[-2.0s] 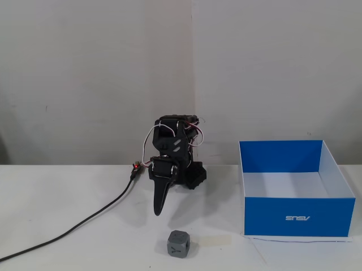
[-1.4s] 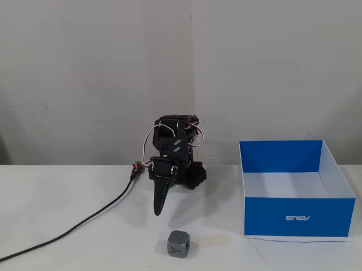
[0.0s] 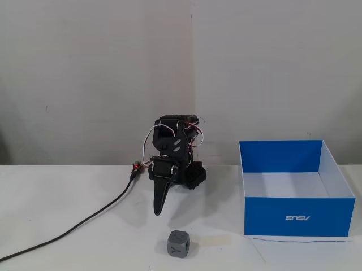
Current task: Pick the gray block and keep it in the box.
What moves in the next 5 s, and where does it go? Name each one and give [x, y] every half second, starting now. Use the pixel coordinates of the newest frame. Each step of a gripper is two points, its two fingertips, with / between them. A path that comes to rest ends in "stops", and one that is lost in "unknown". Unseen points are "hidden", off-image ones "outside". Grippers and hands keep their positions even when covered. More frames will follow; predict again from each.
black robot gripper: [157, 215]/[158, 213] [157, 214]/[158, 212] [156, 204]/[157, 202] [160, 197]/[161, 195] [166, 205]/[166, 203] [169, 221]/[174, 212] [169, 233]/[178, 220] [170, 246]/[181, 231] [172, 256]/[182, 240] [173, 259]/[182, 243] [175, 254]/[181, 241]

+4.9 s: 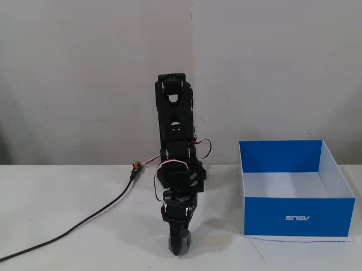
gray block: [179, 242] [176, 238] [204, 207] [255, 161] [278, 147] [290, 179] [297, 198] hidden hidden hidden hidden
black robot gripper: [176, 255]/[182, 242] [173, 251]/[179, 238] [205, 220]/[203, 208] [266, 166]/[247, 163] [292, 148]/[271, 154] [297, 148]/[274, 155] [283, 155]/[263, 162] [243, 174]/[232, 177] [206, 191]/[202, 191] [171, 207]/[171, 205] [163, 211]/[164, 209]

